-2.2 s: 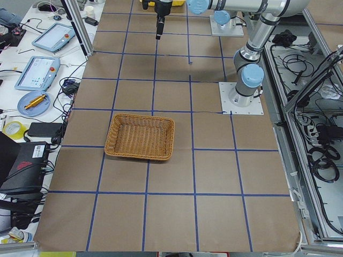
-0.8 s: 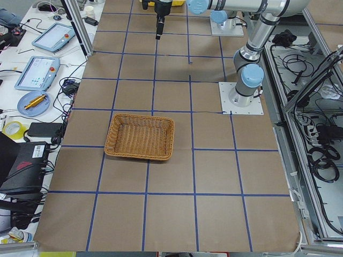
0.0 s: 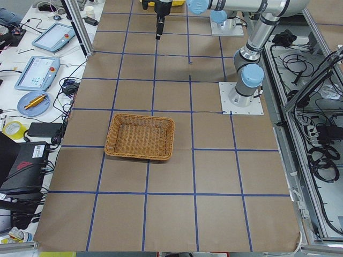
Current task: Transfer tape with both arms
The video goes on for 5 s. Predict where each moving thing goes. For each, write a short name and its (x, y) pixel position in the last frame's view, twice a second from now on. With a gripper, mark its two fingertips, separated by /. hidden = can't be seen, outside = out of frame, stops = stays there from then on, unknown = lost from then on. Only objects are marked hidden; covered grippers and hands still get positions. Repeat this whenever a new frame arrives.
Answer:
yellow tape roll: hidden hidden hidden hidden (149, 40) (151, 50) (152, 52) stops
robot's left gripper: (158, 40)/(158, 29) (158, 40)/(158, 29) (158, 40)/(158, 29) (158, 40)/(158, 29) (157, 41)/(157, 30) (158, 42)/(158, 31) (158, 42)/(159, 31) (154, 46)/(153, 36) (148, 49)/(148, 39) (148, 53)/(148, 44) (151, 60)/(151, 52)
robot's right gripper: outside outside outside (145, 22)/(147, 21) (143, 47)/(145, 45) (147, 55)/(149, 53) (145, 51)/(150, 47) (144, 17)/(151, 11) outside outside outside

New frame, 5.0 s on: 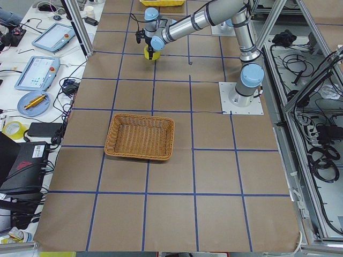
yellow tape roll: (152, 52) (152, 52) (145, 49) (139, 64) (138, 92) (139, 122) (140, 132) stops
robot's left gripper: (151, 60)/(151, 52) (152, 58)/(152, 56) (146, 55)/(145, 53) (136, 76)/(137, 73) (137, 113)/(138, 110) (137, 138)/(138, 134) (137, 141)/(138, 137) (132, 123)/(137, 111) (137, 86)/(140, 75) (146, 54)/(147, 44) (153, 39)/(154, 28)

